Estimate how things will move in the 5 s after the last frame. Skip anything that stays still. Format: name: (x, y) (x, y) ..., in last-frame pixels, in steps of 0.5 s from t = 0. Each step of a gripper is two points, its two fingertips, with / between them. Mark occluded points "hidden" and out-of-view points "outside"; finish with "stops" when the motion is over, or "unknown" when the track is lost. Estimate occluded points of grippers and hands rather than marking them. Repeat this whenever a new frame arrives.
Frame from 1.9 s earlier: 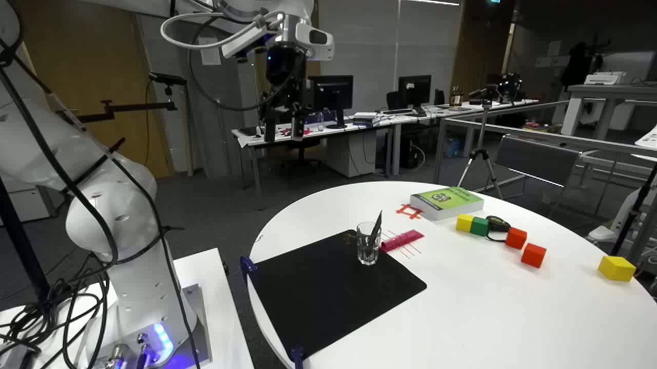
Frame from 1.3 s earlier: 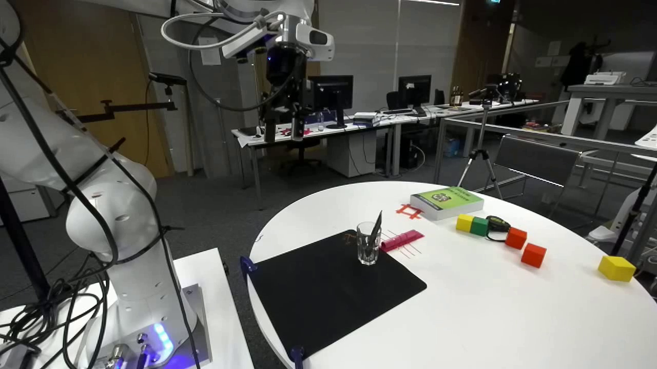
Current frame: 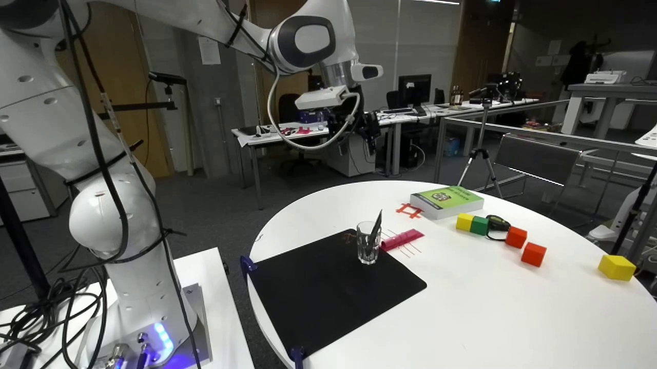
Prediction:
gripper: (373, 157)/(347, 155) (373, 171)/(347, 168) (382, 170)/(360, 162) (399, 180)/(376, 174) (413, 190)/(390, 186) (403, 193)/(380, 187) (401, 201)/(373, 198) (403, 203)/(374, 201) (396, 204)/(367, 205) (391, 209)/(361, 209) (386, 211)/(365, 212)

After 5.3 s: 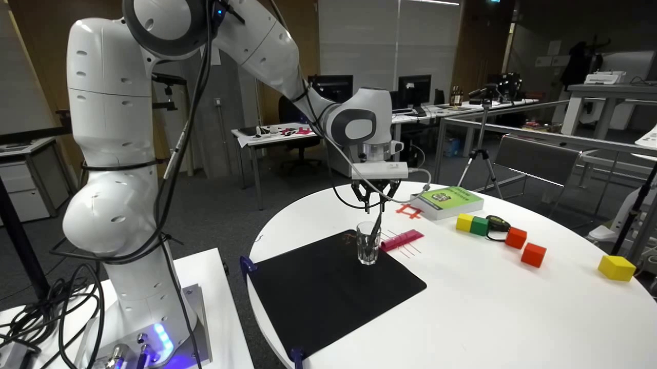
metal scissors: (373, 236) (373, 236) (373, 236) (373, 236) (373, 236) (376, 236) (381, 236) (386, 237) (387, 230) (387, 208) (365, 188)
clear drinking glass: (369, 243) (369, 243) (369, 243) (369, 243) (369, 243) (374, 244) (381, 245) (389, 246) stops
dark pen: (374, 235) (374, 235) (374, 235) (374, 235) (374, 235) (379, 236) (386, 237) (394, 238) stops
gripper: (382, 213)/(369, 213) (376, 213)/(375, 213) (384, 212)/(370, 212) (393, 207)/(364, 208) (395, 208)/(367, 209) (391, 212)/(373, 213) (384, 213)/(382, 213) (385, 211)/(384, 211) (386, 207)/(385, 208) (388, 184)/(387, 184) (374, 163)/(373, 163)

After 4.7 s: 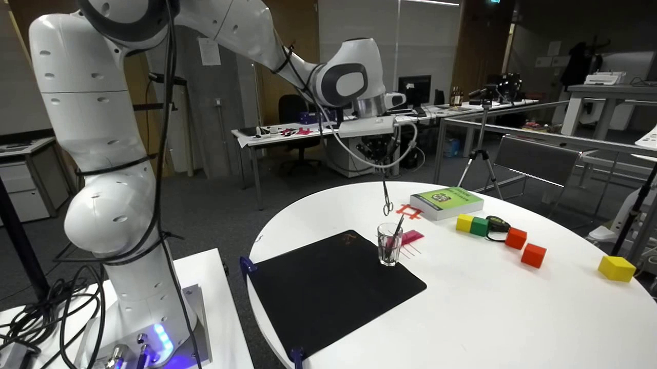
metal scissors: (386, 194) (348, 183) (335, 183) (328, 186) (323, 188) (342, 189) (344, 191) (350, 204) (348, 211) (346, 215) (343, 228)
gripper: (385, 172)/(384, 172) (356, 161)/(355, 161) (341, 163)/(340, 162) (335, 169)/(335, 168) (334, 172)/(334, 172) (354, 175)/(353, 175) (353, 179)/(353, 178) (360, 194)/(360, 194) (358, 203)/(358, 202) (356, 204)/(355, 204) (355, 219)/(354, 219)

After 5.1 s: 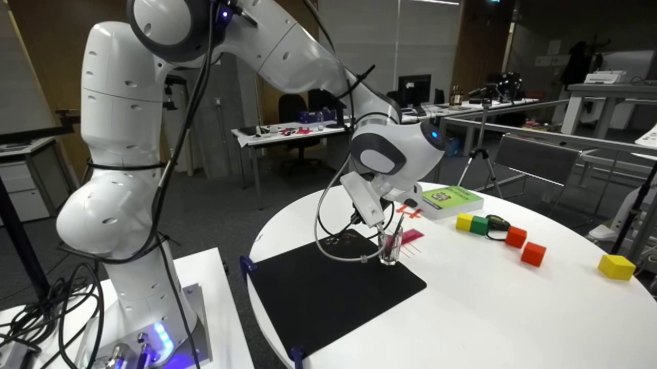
metal scissors: (342, 233) (342, 240) (344, 243) (347, 247) (349, 255) (351, 263) stops
gripper: (354, 224)/(353, 223) (354, 233)/(354, 232) (356, 234)/(355, 234) (360, 241)/(351, 229) (375, 254)/(355, 233) (384, 273)/(356, 258) (381, 274)/(349, 263) (371, 270)/(337, 262) (374, 272)/(341, 265) (363, 270)/(333, 266) (354, 265)/(330, 268)

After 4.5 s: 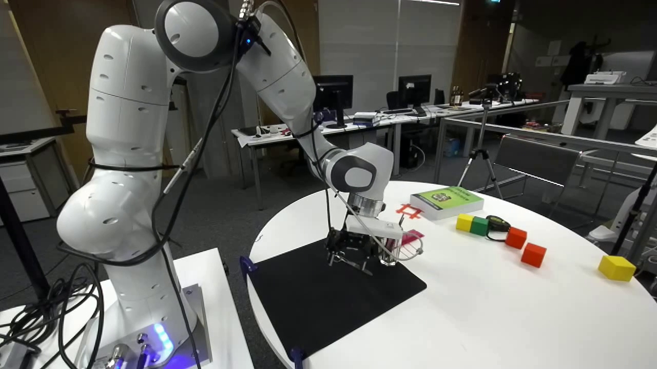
gripper: (361, 269)/(332, 266) (354, 265)/(331, 268) (353, 266)/(330, 271) (346, 258)/(328, 266) (348, 242)/(330, 254) (348, 242)/(330, 254) (349, 242)/(332, 254) (354, 243)/(338, 256) (353, 251)/(338, 264) stops

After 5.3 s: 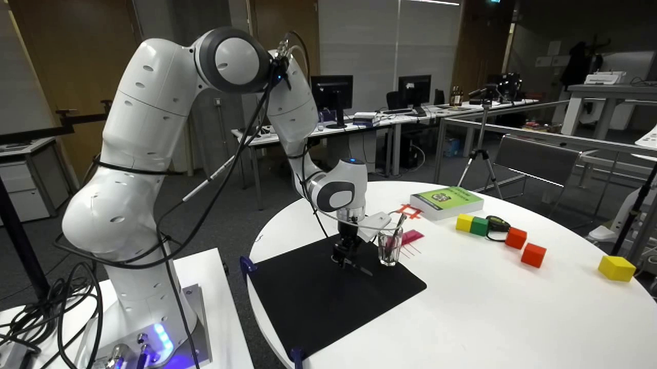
metal scissors: (351, 263) (354, 262) (352, 260) (348, 257) (343, 249) (339, 232) (339, 210) (341, 198) (341, 195) (348, 179) (362, 162)
gripper: (354, 256)/(343, 267) (353, 258)/(350, 261) (352, 258)/(350, 261) (346, 254)/(343, 256) (343, 246)/(340, 248) (339, 231)/(336, 233) (338, 205)/(334, 206) (342, 195)/(339, 196) (340, 193)/(337, 195) (349, 176)/(345, 177) (361, 154)/(358, 156)

